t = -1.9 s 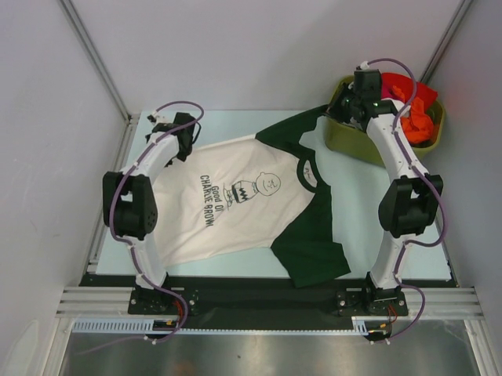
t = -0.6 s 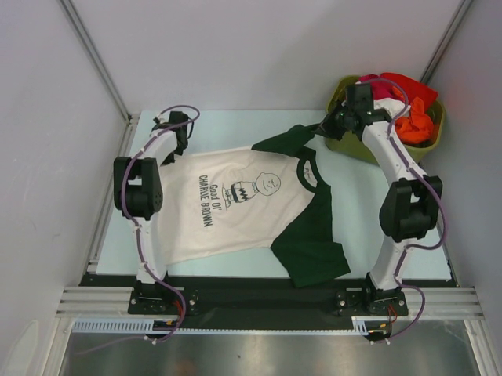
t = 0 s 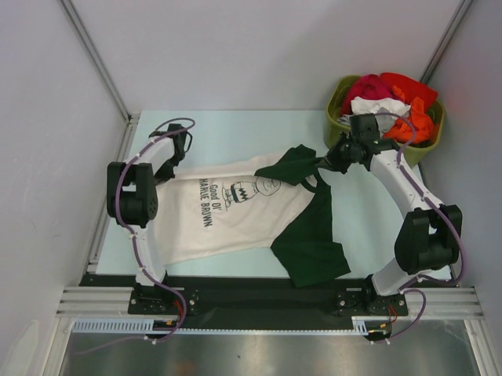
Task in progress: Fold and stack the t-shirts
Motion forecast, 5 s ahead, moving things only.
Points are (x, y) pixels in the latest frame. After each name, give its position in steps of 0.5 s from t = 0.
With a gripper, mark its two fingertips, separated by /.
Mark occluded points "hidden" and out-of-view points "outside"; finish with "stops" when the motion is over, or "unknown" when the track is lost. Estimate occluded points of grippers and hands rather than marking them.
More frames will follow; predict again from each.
cream and green Charlie Brown t-shirt: (252, 211) (251, 212) (250, 212) (249, 212) (249, 212) (249, 212) (249, 213) (249, 213) (249, 213) (249, 207) (247, 197)
robot's left gripper: (151, 186)/(151, 186) (150, 191)/(150, 191) (145, 196)/(151, 196) (143, 210)/(152, 199) (157, 205)/(160, 189) (155, 203)/(155, 192) (147, 191)/(147, 191) (151, 201)/(151, 201) (152, 204)/(152, 204) (142, 168)/(142, 168) (147, 150)/(147, 150)
robot's right gripper: (318, 165)/(318, 165) (315, 186)/(315, 186) (317, 191)/(317, 191) (318, 192)/(318, 192) (317, 192)/(317, 192) (318, 191)/(318, 191) (318, 193)/(318, 193) (319, 202)/(319, 202) (324, 197)/(324, 197) (314, 132)/(314, 132) (301, 99)/(301, 99)

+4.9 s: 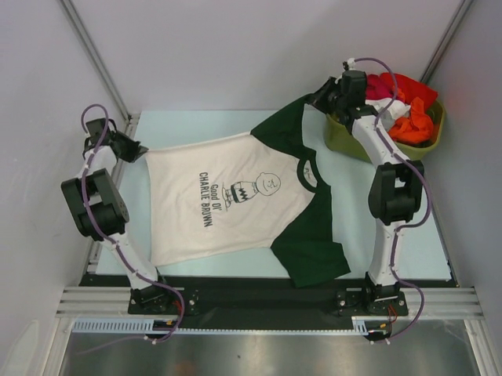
cream and green Charlie Brown t-shirt: (247, 197) (246, 194) (248, 201) (249, 206) (249, 208) stops
robot's left gripper: (146, 149)/(146, 149) (144, 146)/(144, 146) (143, 157)/(143, 157) (151, 178)/(151, 178) (151, 189)/(151, 189) (153, 198)/(153, 198) (154, 201)/(154, 201) (144, 208)/(151, 197) (141, 180)/(149, 170) (150, 179)/(150, 179) (144, 182)/(146, 180)
robot's right gripper: (306, 100)/(306, 100) (295, 91)/(295, 91) (297, 118)/(297, 118) (308, 139)/(308, 139) (312, 163)/(312, 163) (315, 166)/(315, 166) (315, 171)/(315, 171) (319, 179)/(319, 179) (316, 174)/(320, 176) (312, 166)/(315, 167) (298, 144)/(306, 145)

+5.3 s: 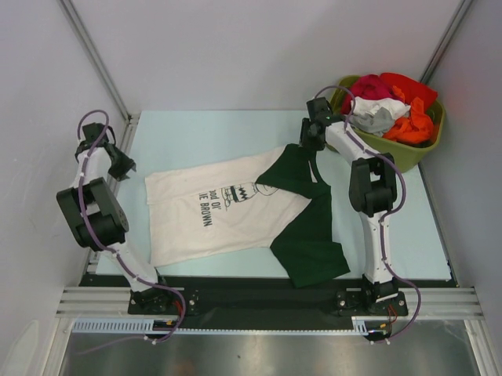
robot's left gripper: (130, 176)/(135, 170) (195, 173)/(199, 170) (249, 184)/(256, 181) (270, 192)/(278, 189) (272, 193)/(280, 190) (272, 190)/(280, 187) (266, 186)/(274, 184) (252, 174)/(257, 173) (244, 169)/(248, 168) (244, 164)/(251, 162) (246, 162)/(253, 160)
robot's right gripper: (302, 148)/(310, 150) (297, 150)/(308, 151) (311, 176)/(323, 179) (316, 188)/(326, 194) (317, 185)/(326, 189) (318, 187)/(327, 191) (304, 174)/(304, 174) (278, 136)/(278, 136) (276, 115)/(276, 115) (281, 124)/(285, 128) (277, 141)/(282, 145)

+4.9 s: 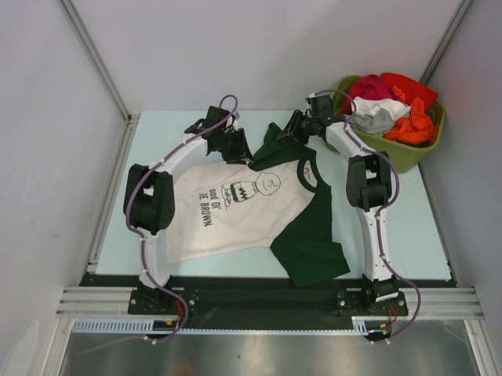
robot's left gripper: (246, 162)/(253, 160) (246, 162)/(253, 160) (245, 167)/(252, 165) (245, 169)/(251, 167) (240, 169)/(247, 166) (242, 181)/(250, 176) (257, 188)/(267, 184) (260, 190)/(271, 186) (266, 188)/(273, 185) (271, 185)/(271, 185) (271, 189)/(271, 189)
robot's right gripper: (278, 139)/(283, 143) (276, 150)/(283, 153) (278, 149)/(279, 151) (277, 146)/(277, 146) (279, 167)/(279, 167) (271, 187)/(273, 189) (303, 163)/(312, 168) (294, 157)/(303, 159) (293, 165)/(303, 165) (297, 165)/(297, 165) (305, 167)/(305, 167)

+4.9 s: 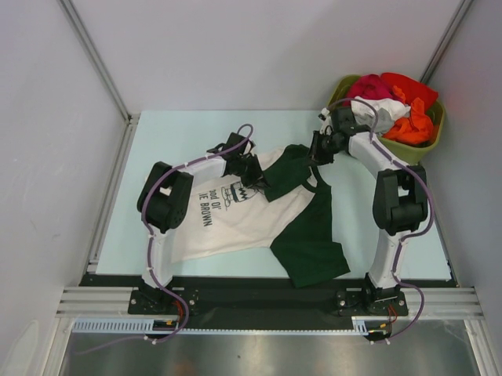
robot's left gripper: (271, 188)/(271, 188) (272, 193)/(272, 193) (270, 201)/(271, 201) (263, 207)/(268, 204) (230, 190)/(239, 185) (169, 181)/(180, 173) (173, 185)/(183, 177) (192, 185)/(202, 178) (247, 178)/(258, 173) (261, 183)/(271, 179) (259, 187)/(269, 183)
robot's right gripper: (304, 165)/(304, 165) (308, 180)/(308, 180) (311, 179)/(311, 179) (312, 184)/(317, 186) (311, 148)/(319, 150) (308, 144)/(316, 146) (307, 124)/(315, 125) (307, 127)/(316, 127) (302, 139)/(313, 138) (301, 142)/(302, 142) (304, 149)/(304, 149)

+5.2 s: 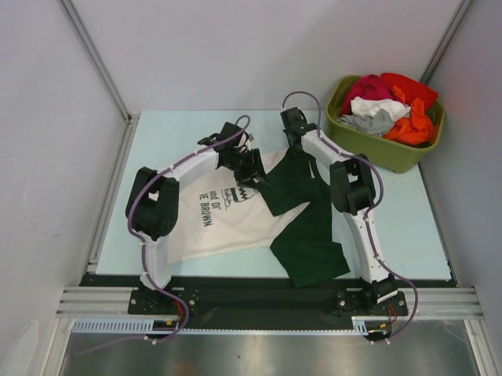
robot's left gripper: (258, 187)/(269, 183) (256, 191)/(266, 186) (255, 191)/(265, 187) (255, 191)/(265, 186) (241, 183)/(250, 177) (238, 183)/(247, 177) (229, 182)/(238, 176) (211, 183)/(221, 177) (207, 190)/(216, 183) (207, 189)/(217, 183) (237, 197)/(248, 192)
robot's right gripper: (302, 150)/(302, 150) (294, 155)/(294, 155) (304, 144)/(306, 144) (299, 138)/(305, 138) (299, 151)/(304, 151) (297, 149)/(301, 149) (301, 149)/(301, 149) (306, 149)/(306, 149) (314, 147)/(314, 147) (312, 144)/(313, 144) (311, 140)/(322, 140)

